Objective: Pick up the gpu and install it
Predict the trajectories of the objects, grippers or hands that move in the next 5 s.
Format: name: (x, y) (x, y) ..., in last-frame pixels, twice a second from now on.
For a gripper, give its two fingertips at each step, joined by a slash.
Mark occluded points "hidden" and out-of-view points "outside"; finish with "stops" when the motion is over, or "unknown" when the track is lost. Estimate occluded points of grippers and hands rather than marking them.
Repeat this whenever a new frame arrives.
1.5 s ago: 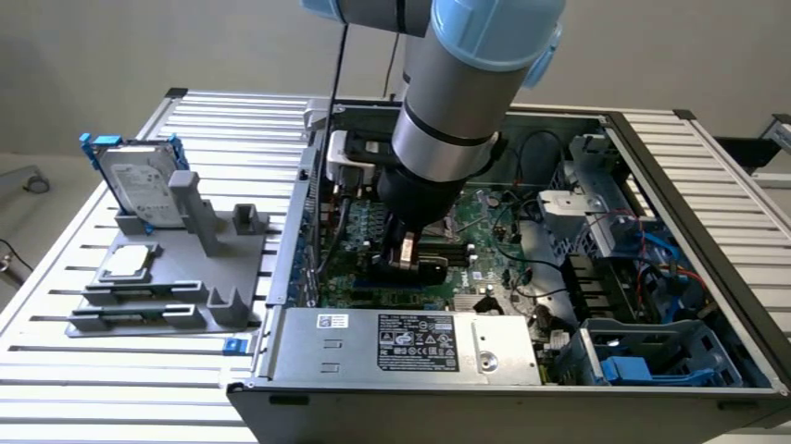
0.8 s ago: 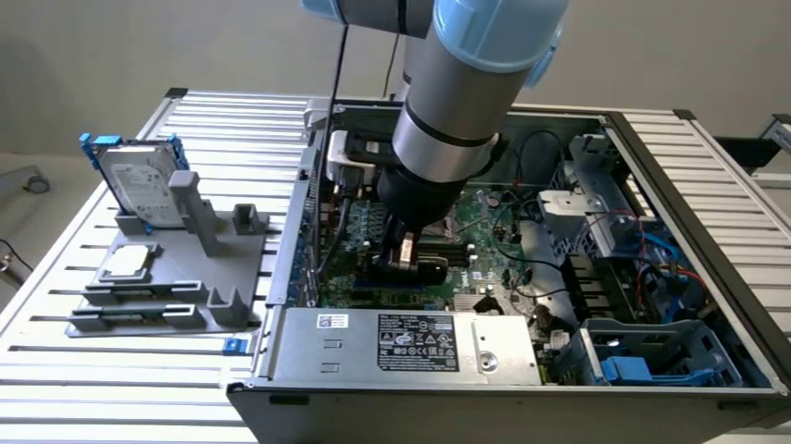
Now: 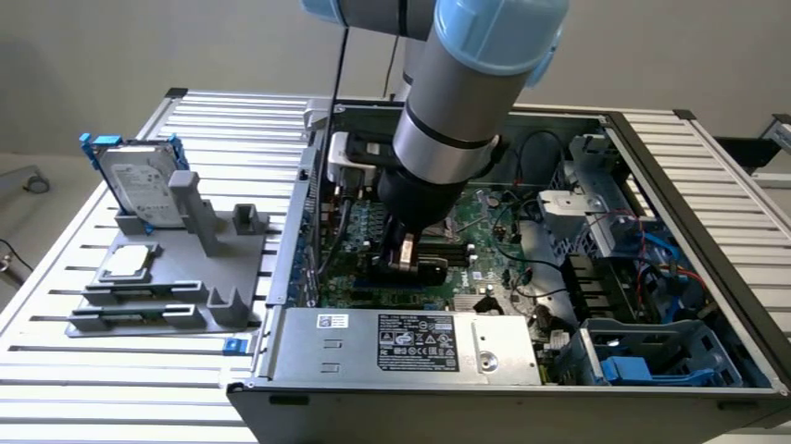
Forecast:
gripper: (384, 258)/(383, 270) (384, 258)/(383, 270) (384, 251)/(383, 273) (384, 241)/(383, 263) (384, 235)/(384, 258) (384, 240)/(384, 250) (384, 245)/(384, 245) stops

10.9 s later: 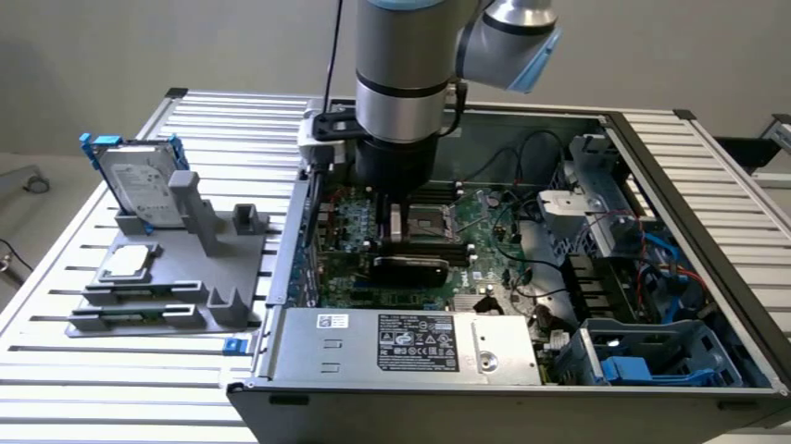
gripper: (386, 250)/(386, 251) (385, 251)/(385, 252) (385, 246)/(385, 246) (384, 240)/(384, 241) (377, 240)/(377, 240) (366, 239)/(366, 240) (355, 239)/(355, 240) (350, 243)/(350, 243) (346, 246)/(346, 246) (339, 247)/(339, 247) (334, 245)/(334, 246)

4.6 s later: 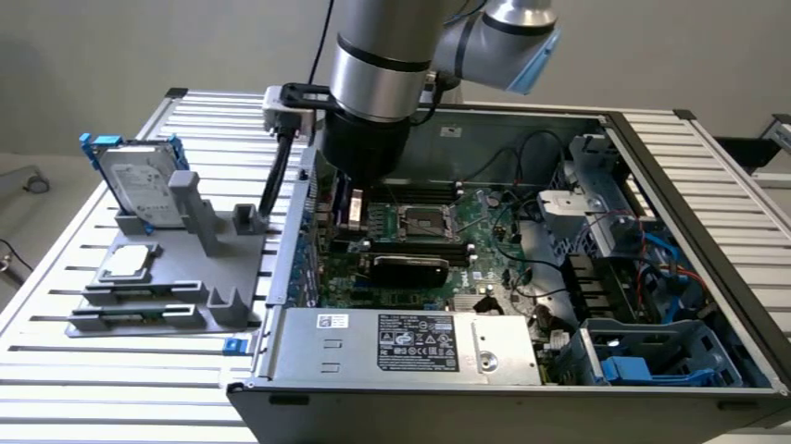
gripper: (338, 247)/(338, 247) (334, 245)/(334, 245) (330, 244)/(330, 245) (329, 244)/(329, 245) (327, 243)/(327, 243) (326, 241)/(326, 241) stops

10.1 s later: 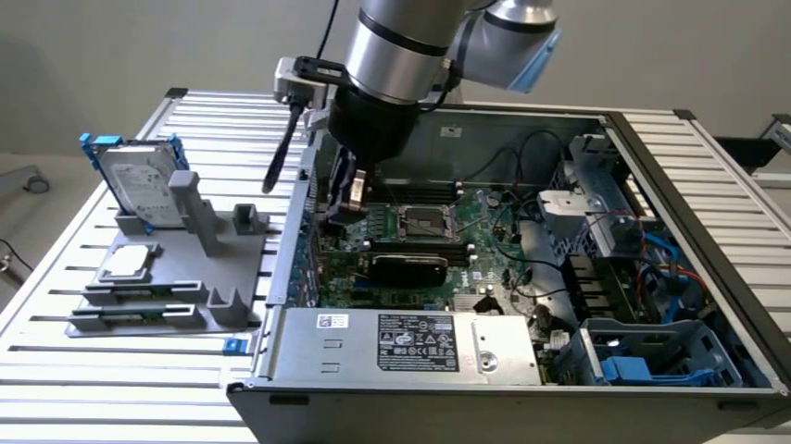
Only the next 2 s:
gripper: (332, 230)/(332, 231) (345, 231)/(345, 231) (363, 233)/(363, 234) (374, 234)/(374, 234) (374, 234)/(374, 234)

